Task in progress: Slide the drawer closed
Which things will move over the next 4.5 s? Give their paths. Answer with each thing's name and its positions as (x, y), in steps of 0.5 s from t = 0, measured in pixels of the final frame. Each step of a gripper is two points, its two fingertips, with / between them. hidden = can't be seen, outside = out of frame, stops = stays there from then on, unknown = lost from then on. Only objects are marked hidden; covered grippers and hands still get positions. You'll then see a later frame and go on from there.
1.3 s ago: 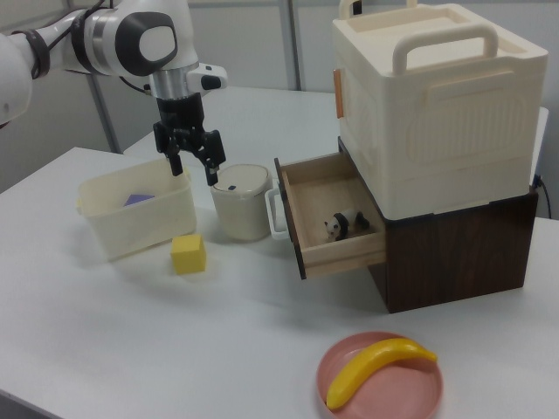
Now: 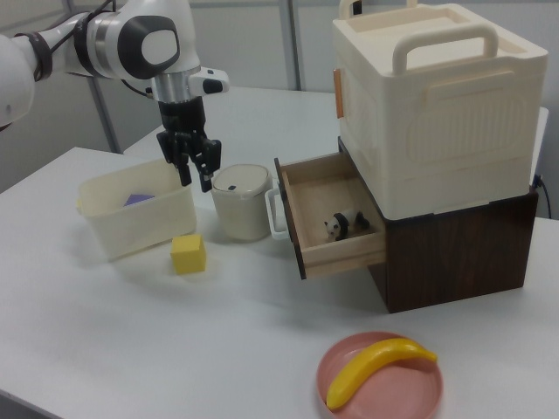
wooden drawer with white handle: (334, 212) (334, 212) (334, 212) (338, 211) (346, 209) (366, 205) (385, 201) (402, 198) stops
robot gripper: (186, 184)/(207, 190) (189, 193)/(196, 193) (210, 208)/(212, 204) (244, 219)/(244, 215) (276, 227)/(275, 222) (291, 224)/(290, 219) (306, 221)/(305, 216) (305, 214)/(307, 211) (228, 193)/(250, 197) (184, 181)/(218, 189)

